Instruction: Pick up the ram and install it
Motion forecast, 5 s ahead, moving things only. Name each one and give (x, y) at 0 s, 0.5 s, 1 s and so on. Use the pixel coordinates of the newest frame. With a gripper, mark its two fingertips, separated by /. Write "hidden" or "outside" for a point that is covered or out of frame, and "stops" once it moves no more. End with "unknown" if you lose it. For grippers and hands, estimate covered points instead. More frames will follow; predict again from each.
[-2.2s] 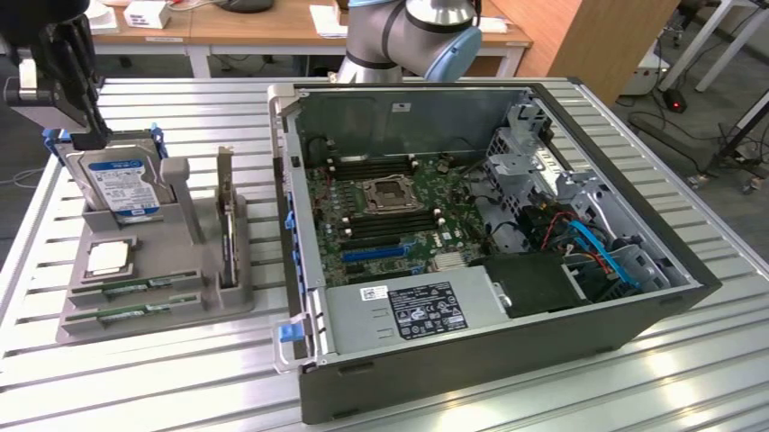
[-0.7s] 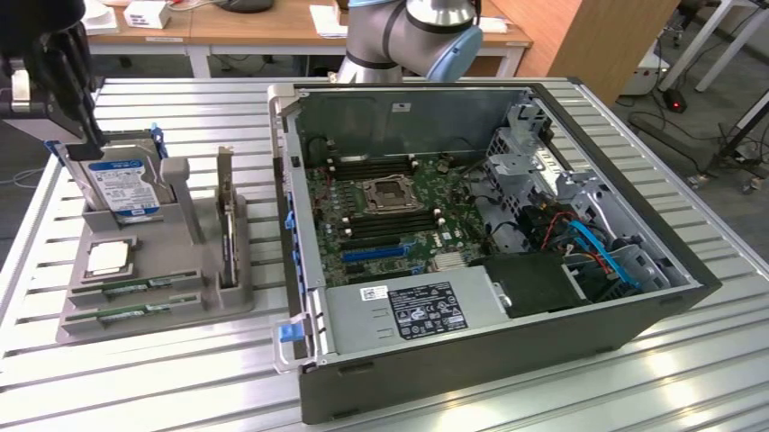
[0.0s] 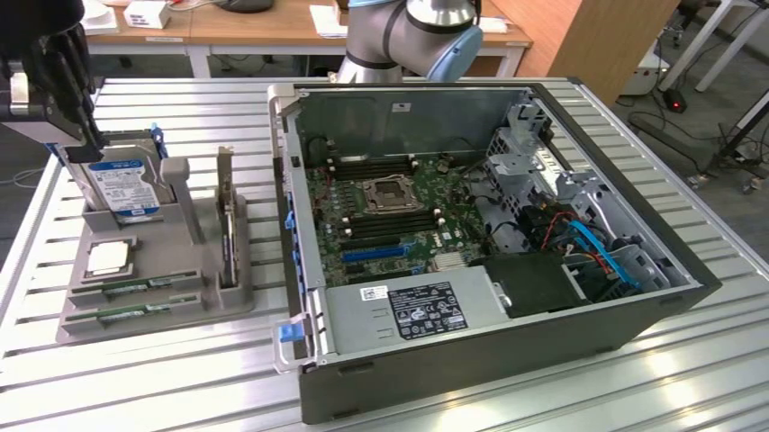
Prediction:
gripper: (95, 151)/(89, 159) (95, 150)/(88, 160) (96, 149)/(88, 162) (99, 153)/(91, 166) (104, 160)/(96, 173) (108, 166)/(100, 179) (111, 172)/(104, 185) (115, 177)/(107, 191) (115, 178)/(108, 192) (107, 192)/(99, 206) (104, 196)/(96, 211)

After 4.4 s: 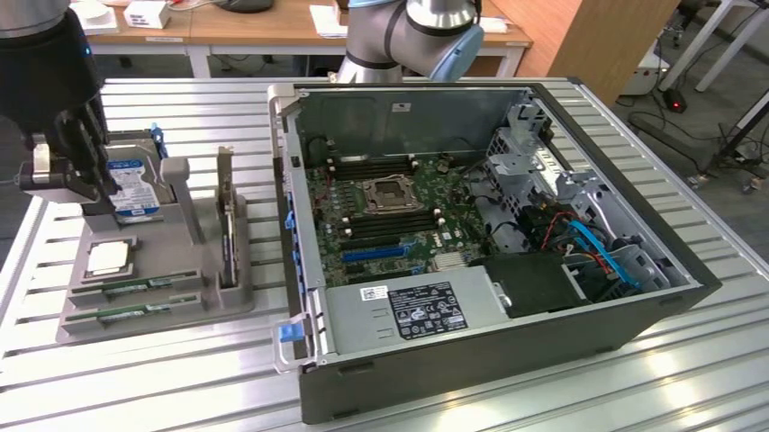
gripper: (109, 189)/(101, 203) (104, 196)/(96, 211) (104, 196)/(96, 211) (106, 199)/(98, 213) (108, 202)/(101, 217) (111, 206)/(103, 220) (113, 209)/(105, 224) (115, 213)/(108, 227) (117, 216)/(110, 230) stops

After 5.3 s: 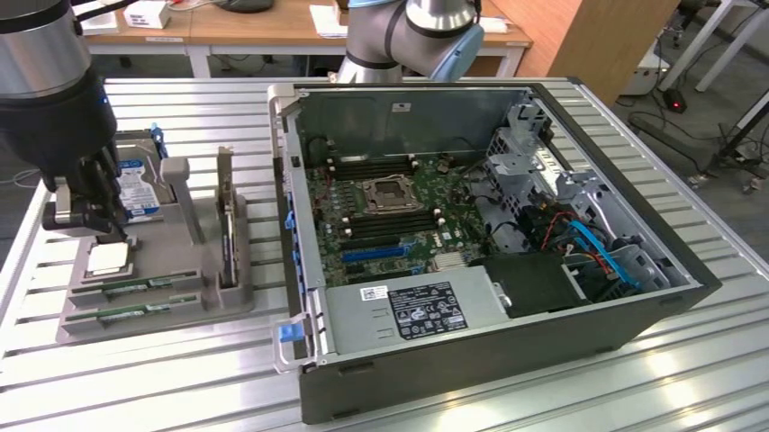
gripper: (119, 218)/(112, 233) (118, 221)/(111, 235) (116, 225)/(108, 239) (115, 226)/(108, 240) (116, 227)/(109, 241) (118, 229)/(111, 244) (120, 232)/(113, 247) (121, 233)/(113, 248) (119, 236)/(112, 251) stops

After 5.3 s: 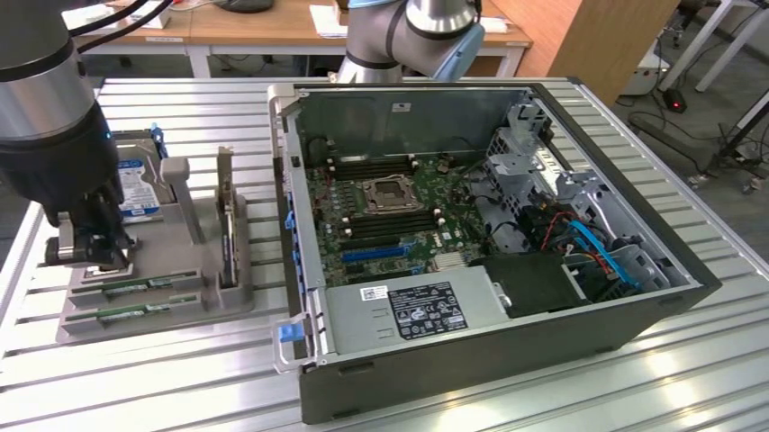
gripper: (118, 242)/(111, 257) (121, 246)/(114, 260) (124, 250)/(117, 264) (126, 253)/(119, 267) (127, 253)/(120, 268) (128, 255)/(122, 269) (130, 258)/(124, 273) (133, 261)/(126, 276) stops

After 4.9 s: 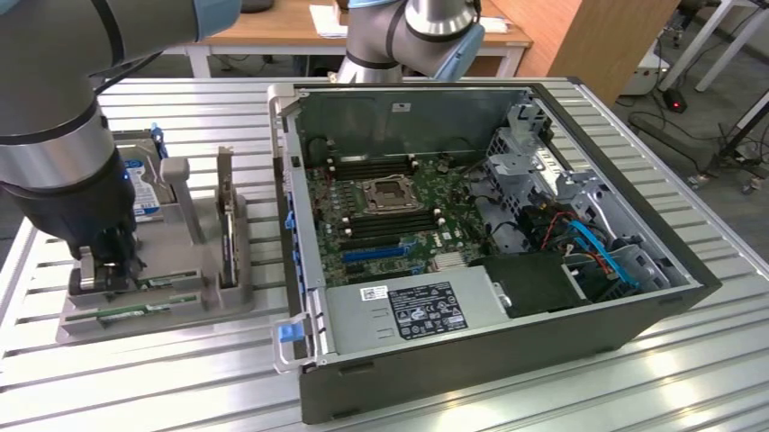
gripper: (132, 264)/(126, 279) (134, 267)/(128, 282) (136, 270)/(130, 285) (138, 273)/(132, 287) (139, 275)/(133, 289) (139, 275)/(133, 290) (139, 276)/(133, 291) (140, 278)/(134, 292) (141, 280)/(136, 294) stops

